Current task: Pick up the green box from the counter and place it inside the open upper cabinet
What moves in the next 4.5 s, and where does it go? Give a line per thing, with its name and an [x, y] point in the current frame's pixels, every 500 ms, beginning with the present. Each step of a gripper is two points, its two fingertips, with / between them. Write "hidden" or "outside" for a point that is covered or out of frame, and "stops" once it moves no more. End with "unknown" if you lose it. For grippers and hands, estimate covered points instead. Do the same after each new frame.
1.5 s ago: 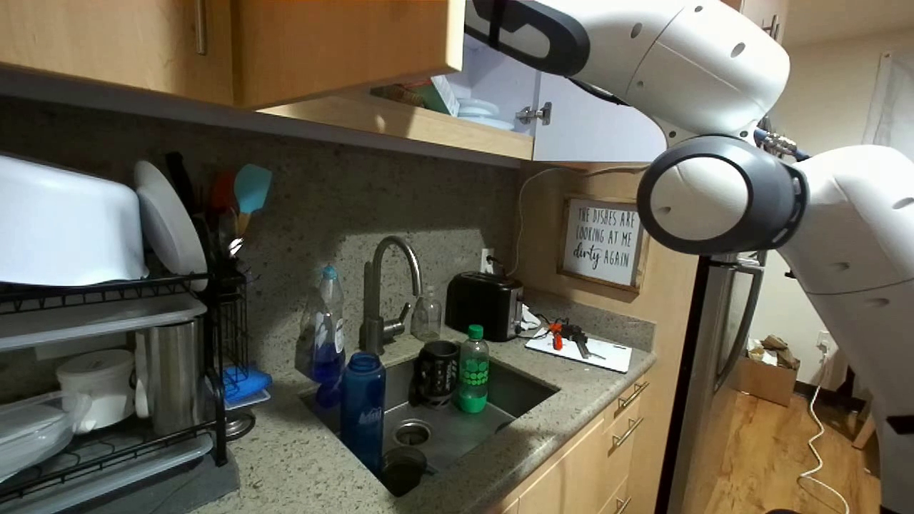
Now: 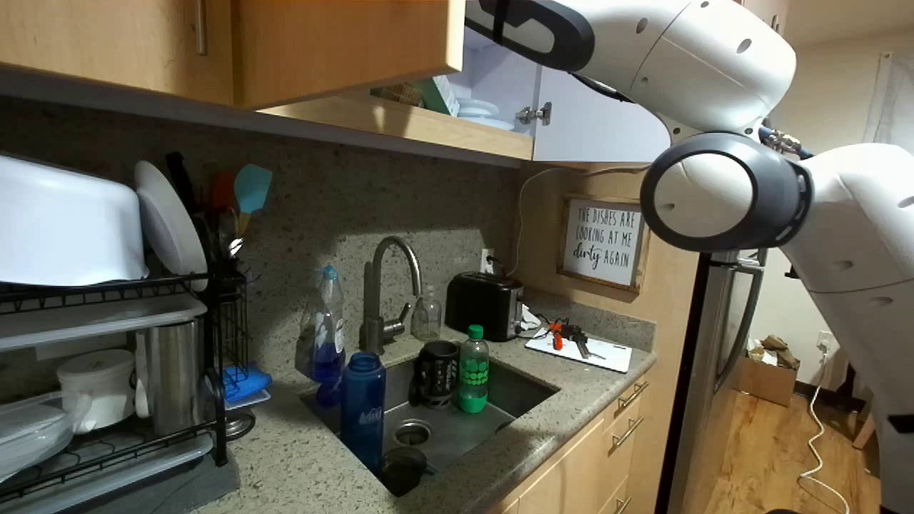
gripper: [414, 44]/[414, 47] [413, 48]/[412, 50] [415, 36]/[415, 39] [423, 24]/[422, 27] outside outside outside outside [462, 8]/[464, 10] [467, 22]/[471, 27]

